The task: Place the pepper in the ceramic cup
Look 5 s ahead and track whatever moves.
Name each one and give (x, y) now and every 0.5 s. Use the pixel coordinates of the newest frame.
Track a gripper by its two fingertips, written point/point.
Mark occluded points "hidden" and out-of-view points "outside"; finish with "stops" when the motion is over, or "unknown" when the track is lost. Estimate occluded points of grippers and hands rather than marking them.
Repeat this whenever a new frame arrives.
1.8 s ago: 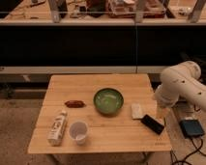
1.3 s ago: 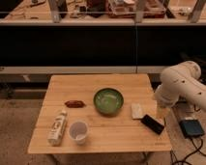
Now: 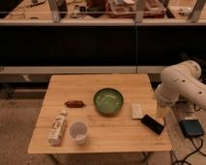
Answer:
robot's right gripper: (157, 116)/(152, 97) (136, 103)/(134, 86) (137, 103)/(135, 86) (116, 102)/(114, 85) (93, 100)/(91, 83) (94, 100)/(92, 83) (82, 112)/(81, 96) (76, 111)/(75, 96) (71, 112)/(70, 98) (73, 111)/(72, 97) (74, 110)/(73, 100)

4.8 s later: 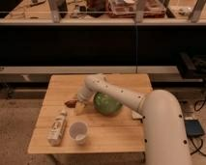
dark red pepper: (75, 104) (73, 106) (74, 103) (78, 101) (81, 105) (81, 110) (76, 119) (73, 128) (71, 132) (72, 130) (74, 130)
robot's right gripper: (74, 111)/(73, 97) (74, 108)/(73, 103) (75, 104)/(74, 100) (80, 101)/(78, 96) (84, 105)/(81, 100) (85, 110)/(81, 105) (80, 119)/(76, 113) (75, 129)/(71, 123) (78, 138)/(67, 122) (80, 138)/(67, 118) (82, 131)/(69, 111)

